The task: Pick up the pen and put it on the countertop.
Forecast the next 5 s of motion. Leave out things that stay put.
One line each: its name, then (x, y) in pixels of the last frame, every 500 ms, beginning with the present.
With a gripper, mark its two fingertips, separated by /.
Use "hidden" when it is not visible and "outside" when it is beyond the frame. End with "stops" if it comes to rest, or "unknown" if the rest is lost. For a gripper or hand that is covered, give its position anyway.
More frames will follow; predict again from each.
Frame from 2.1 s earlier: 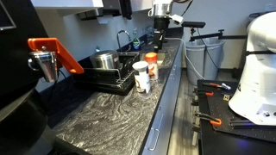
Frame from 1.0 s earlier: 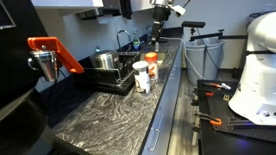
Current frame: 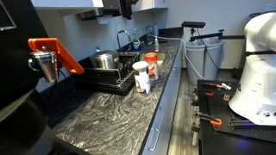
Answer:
gripper: (132, 2)/(128, 4) (128, 0)/(122, 2) outside outside outside outside outside outside outside outside outside

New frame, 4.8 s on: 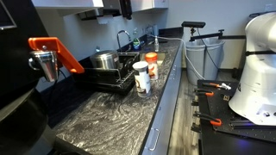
red and white marker pen: hidden (79, 3) (92, 18) (105, 36) (109, 54) (109, 58) (114, 70) (120, 88) (123, 97) (123, 103) (124, 109)
gripper: outside outside (81, 10)/(80, 10) (94, 31)/(94, 32) (98, 51)/(98, 52) (97, 52)/(98, 53) (104, 74)/(105, 75) (112, 91)/(114, 93) (111, 102)/(112, 104) (111, 106)/(112, 108) (114, 112)/(115, 114)

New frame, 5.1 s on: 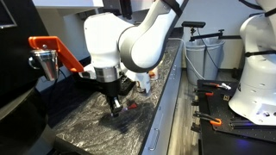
red and white marker pen: (124, 109) (123, 115) (122, 116) (121, 115) (121, 115) (123, 116) (124, 117) stops
gripper: (114, 113)/(115, 116) (111, 120)/(112, 122) (113, 121)/(114, 124) (110, 117)/(111, 119) (110, 117)/(111, 120) (113, 119)/(114, 122) (116, 120)/(117, 122) (114, 115)/(119, 124) (113, 108)/(120, 121) (118, 106)/(126, 120) (119, 107)/(127, 120)

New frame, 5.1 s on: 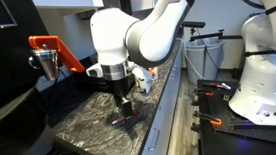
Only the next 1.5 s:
gripper: (119, 107)/(127, 120) (132, 114)/(139, 134) (159, 112)/(165, 136) (170, 101)/(172, 121)

